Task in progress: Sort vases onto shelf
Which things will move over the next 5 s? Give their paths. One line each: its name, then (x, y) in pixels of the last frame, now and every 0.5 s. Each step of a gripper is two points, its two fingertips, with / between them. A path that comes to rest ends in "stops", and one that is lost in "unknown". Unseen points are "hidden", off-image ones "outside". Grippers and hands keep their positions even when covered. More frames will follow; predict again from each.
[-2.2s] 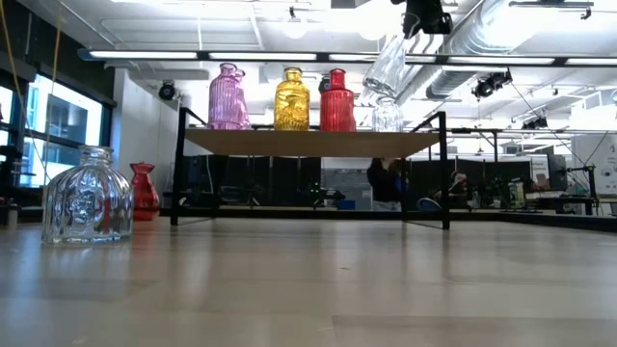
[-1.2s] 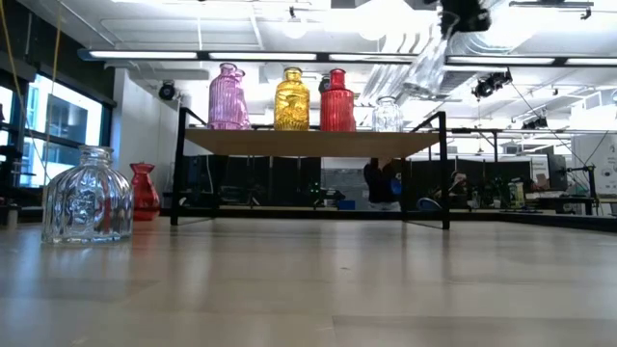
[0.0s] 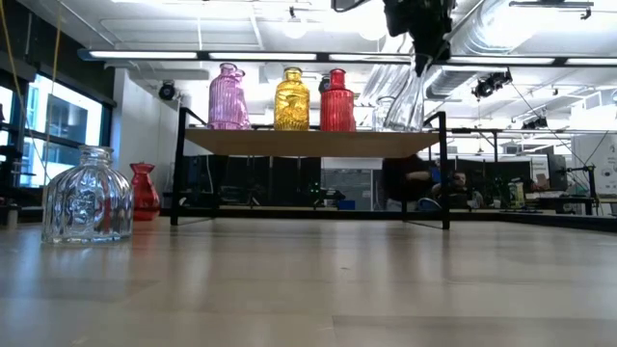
tall clear tapered vase: (408, 97) (412, 100) (403, 101) (397, 102) stops
robot's right gripper: (418, 73)/(418, 73) (412, 76)/(413, 79) (400, 76)/(402, 79) (392, 80)/(395, 83) (396, 76)/(398, 79) (392, 76)/(394, 78) (391, 75)/(393, 78) (395, 71)/(397, 74) (376, 51)/(378, 54) (346, 44)/(348, 47) (338, 55)/(340, 59)

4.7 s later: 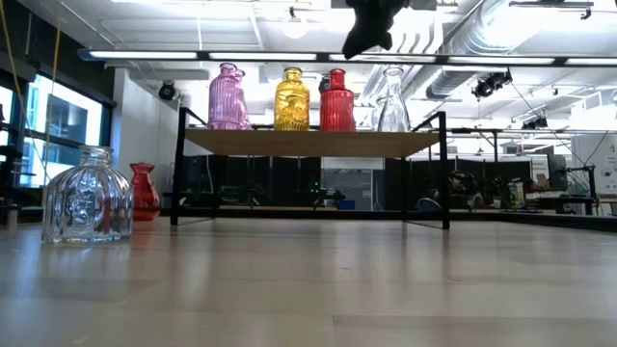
robot's right gripper: (343, 53)/(344, 56) (334, 53)/(335, 57) (332, 62)/(334, 66) (336, 68)/(338, 71) (342, 72)/(343, 75) (345, 74)/(346, 76) (345, 67)/(347, 70) (348, 71)/(350, 73) (347, 73)/(348, 75) (344, 73)/(345, 76) (341, 72)/(343, 75)

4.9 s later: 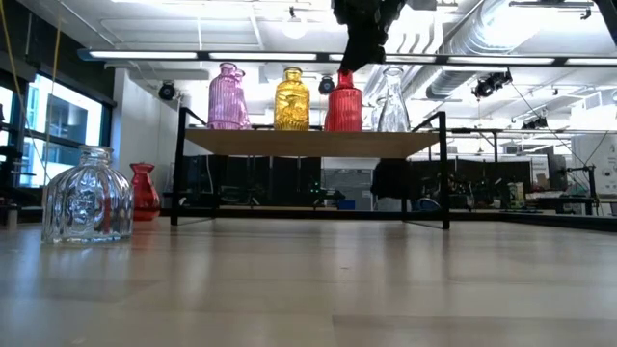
robot's left gripper: (213, 1)/outside (213, 1)/outside (213, 1)/outside (212, 2)/outside (195, 5)/outside (157, 38)/(157, 32) (130, 13)/(124, 4) (147, 1)/outside (113, 83)/(103, 78) (101, 133)/(90, 130) (114, 143)/(105, 140)
robot's right gripper: (341, 72)/(343, 75) (341, 72)/(343, 75) (336, 69)/(338, 72) (356, 38)/(357, 42) (402, 43)/(403, 47) (415, 39)/(416, 44) (418, 13)/(419, 19) outside outside outside outside

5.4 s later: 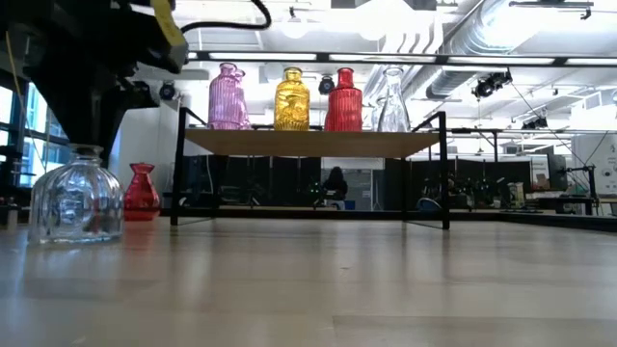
squat clear embossed vase: (77, 197) (81, 198) (105, 173) (128, 147) (192, 58) (251, 25) (292, 9) (304, 4) (311, 3) stops
robot's left gripper: (101, 162)/(91, 160) (101, 162)/(100, 162) (113, 142)/(113, 142) (134, 106)/(134, 106) (188, 16)/(188, 16) outside outside outside outside outside outside

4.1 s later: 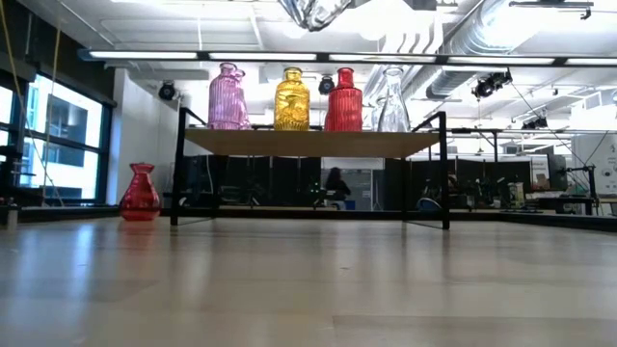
squat clear embossed vase: (312, 3) (311, 3) (309, 3) (308, 3) (306, 1) (317, 2) (321, 3) (348, 8) (375, 1) hidden hidden

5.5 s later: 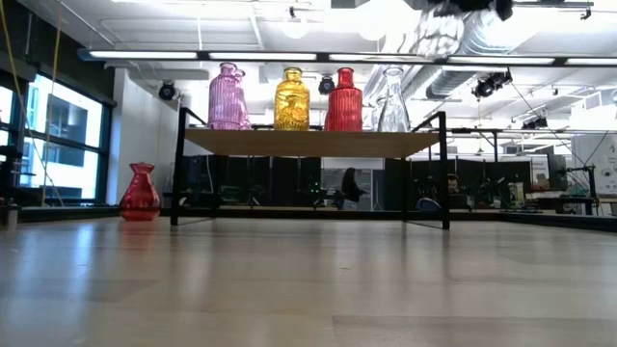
squat clear embossed vase: (440, 31) (425, 59) (411, 87) (402, 105) (400, 108) stops
robot's right gripper: (427, 4)/(431, 11) (406, 41)/(410, 46) (395, 67)/(398, 72) (392, 84)/(395, 87) (392, 90)/(395, 93) (388, 94)/(391, 97) (388, 95)/(392, 99) (389, 96)/(393, 101) (388, 96)/(394, 102) (385, 89)/(392, 95) (381, 62)/(387, 70)

